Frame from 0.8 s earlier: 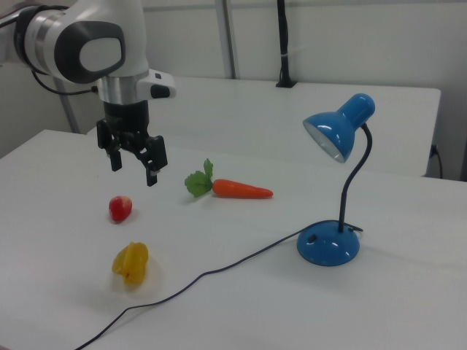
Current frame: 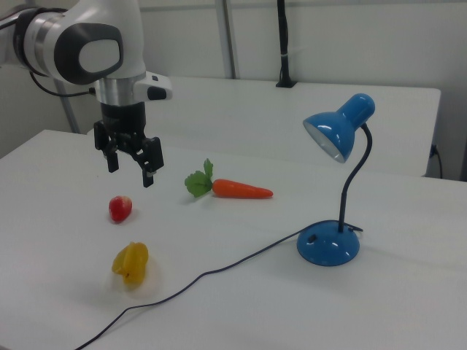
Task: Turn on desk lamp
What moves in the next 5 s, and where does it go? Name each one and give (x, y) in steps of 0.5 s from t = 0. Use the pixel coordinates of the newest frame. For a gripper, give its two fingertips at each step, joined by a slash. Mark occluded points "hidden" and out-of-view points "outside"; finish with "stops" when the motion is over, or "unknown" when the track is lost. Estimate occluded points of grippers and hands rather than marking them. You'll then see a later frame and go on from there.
robot gripper: (113, 171)/(148, 185) (118, 179)/(140, 188) (123, 188)/(132, 191) (161, 197)/(164, 198) (222, 207)/(225, 206) (269, 216)/(273, 214) (293, 223)/(297, 221) (310, 230)/(315, 227) (311, 238)/(316, 235) (312, 237)/(317, 234) (303, 231)/(307, 229)

